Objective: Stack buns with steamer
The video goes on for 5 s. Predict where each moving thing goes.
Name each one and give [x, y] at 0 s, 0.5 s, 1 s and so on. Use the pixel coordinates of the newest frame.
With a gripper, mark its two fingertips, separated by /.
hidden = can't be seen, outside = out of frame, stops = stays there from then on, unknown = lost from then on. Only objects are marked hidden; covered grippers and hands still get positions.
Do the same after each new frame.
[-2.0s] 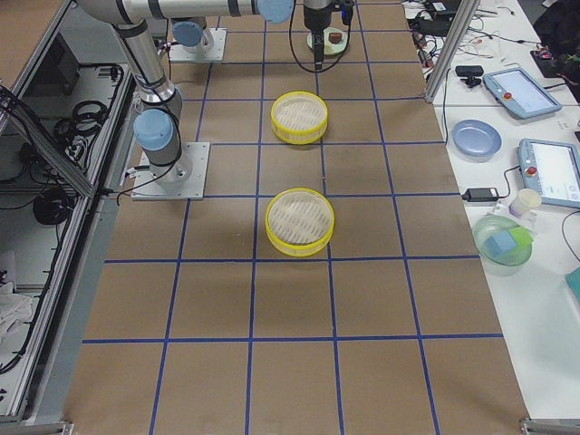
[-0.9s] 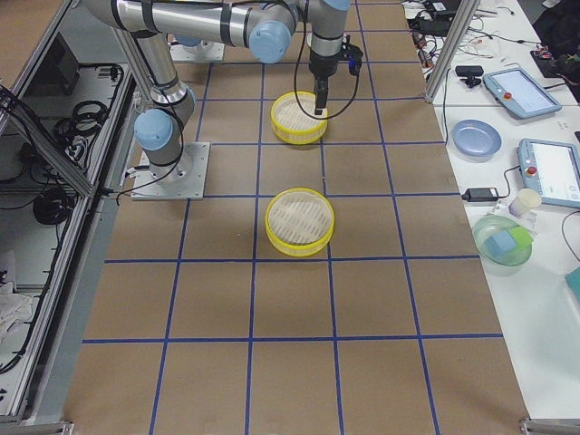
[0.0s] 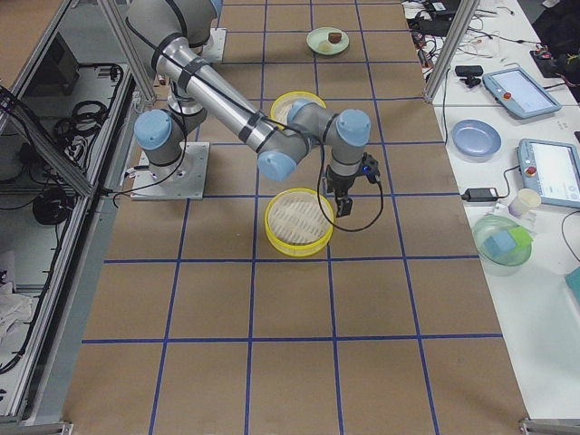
yellow steamer tray: [299, 222] [299, 222] [302, 213] [306, 199] [311, 184] [314, 160] [316, 133] [313, 131] [309, 129] stops
robot's left gripper: outside/[326, 1] [329, 13]/[333, 23] [329, 33]/[332, 40] [327, 41]/[330, 48] [327, 46]/[329, 48] [338, 35]/[339, 36] [337, 48]/[338, 49] [321, 73]/[321, 74] [301, 91]/[301, 91] [296, 94]/[297, 97] [296, 87]/[301, 96]
robot's right gripper: [331, 193]/[339, 216] [327, 226]/[337, 249] [324, 240]/[330, 252] [324, 244]/[325, 246] [324, 221]/[326, 223] [322, 181]/[323, 184] [321, 156]/[322, 158] [314, 151]/[315, 153] [310, 149]/[310, 151] stops

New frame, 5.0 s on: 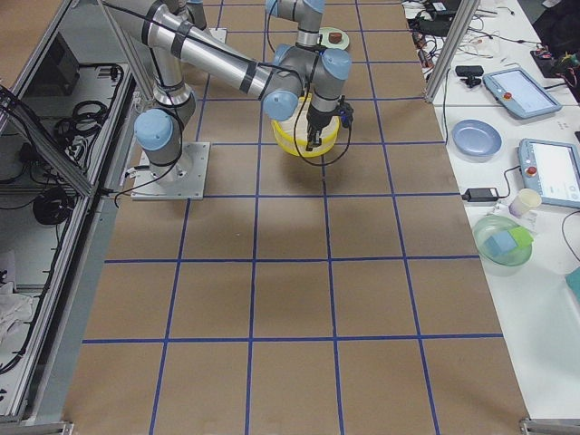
yellow steamer tray: [306, 127] [306, 123] [305, 119] [305, 112] [305, 107] [305, 106] [304, 105] [301, 107] stops
brown bun: [335, 37] [335, 37] [335, 37] hidden hidden hidden [335, 37] [335, 37] [340, 25] stops
robot's left gripper: [296, 88]/[301, 96] [299, 84]/[304, 93] [314, 67]/[321, 75] [334, 31]/[338, 41] [338, 15]/[338, 26] [337, 17]/[336, 29] [335, 33]/[333, 43] [335, 36]/[335, 40] [339, 26]/[339, 28] [342, 20]/[342, 21] [342, 22]/[343, 23]
robot's right gripper: [309, 148]/[309, 150] [309, 144]/[310, 146] [309, 139]/[309, 141] [308, 126]/[308, 128] [309, 123]/[309, 124] stops

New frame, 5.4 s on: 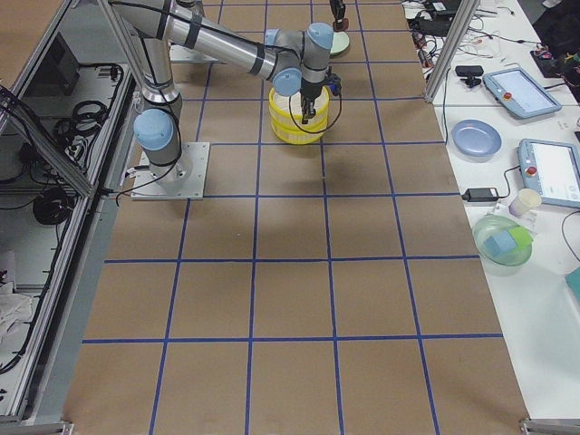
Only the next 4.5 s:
brown bun: [340, 24] hidden hidden [295, 76] [293, 73] [290, 99] [289, 110] stops
robot's left gripper: [340, 29]/[341, 29] [325, 50]/[326, 50] [306, 68]/[307, 69] [296, 78]/[298, 79] [292, 74]/[301, 79] [293, 72]/[303, 77] [311, 46]/[319, 53] [322, 2]/[327, 12] outside outside
robot's right gripper: [304, 121]/[305, 123] [304, 122]/[304, 124] [303, 116]/[306, 128] [314, 102]/[317, 117] [322, 64]/[323, 81] [322, 46]/[322, 64] stops

